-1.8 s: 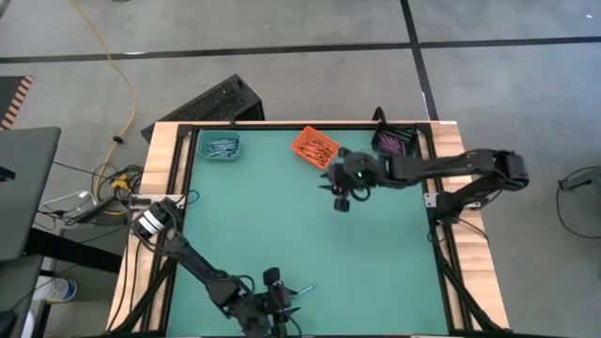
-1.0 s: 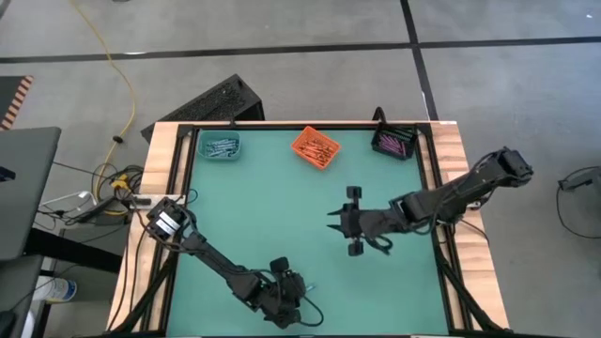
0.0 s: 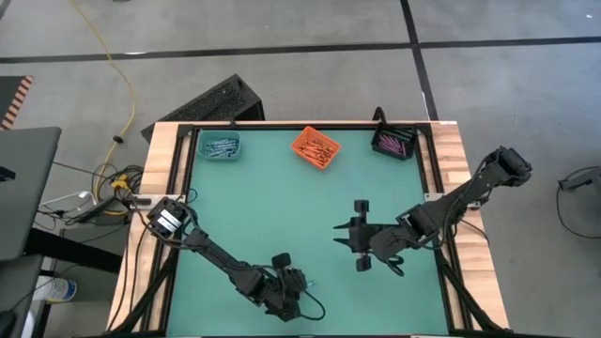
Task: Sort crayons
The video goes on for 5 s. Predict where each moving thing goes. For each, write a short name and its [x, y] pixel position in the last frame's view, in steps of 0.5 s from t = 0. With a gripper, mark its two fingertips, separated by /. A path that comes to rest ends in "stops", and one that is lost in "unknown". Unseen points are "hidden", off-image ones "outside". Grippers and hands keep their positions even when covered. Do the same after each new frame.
robot's left gripper: [298, 275]/[299, 282] [297, 278]/[297, 279] [292, 271]/[292, 271] [264, 223]/[264, 223] [231, 171]/[231, 171] [221, 152]/[221, 152] [218, 147]/[218, 148] [218, 142]/[221, 150] [230, 142]/[233, 151] [239, 178]/[240, 189] [245, 196]/[245, 207]
robot's right gripper: [334, 239]/[334, 229] [336, 242]/[335, 232] [339, 247]/[338, 238] [349, 253]/[349, 244] [354, 271]/[354, 261] [346, 293]/[344, 283] [337, 304]/[335, 294] [338, 305]/[337, 295] [352, 282]/[350, 271] [356, 247]/[354, 238] [362, 211]/[361, 202]

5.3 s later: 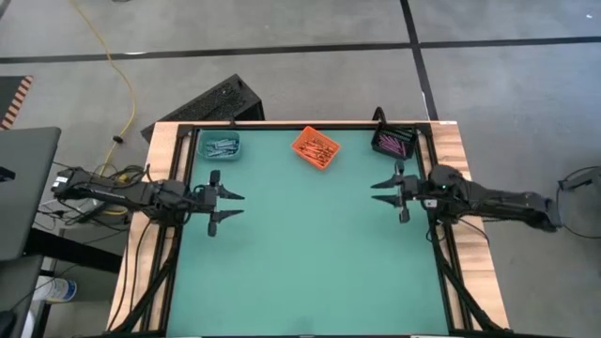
robot's left gripper: [245, 199]/[244, 210] [239, 202]/[239, 213] [236, 205]/[235, 216] [235, 208]/[234, 220] stops
robot's right gripper: [371, 197]/[370, 189] [380, 192]/[380, 183] [376, 185]/[377, 178] [377, 182]/[378, 176] [377, 190]/[377, 184] stops

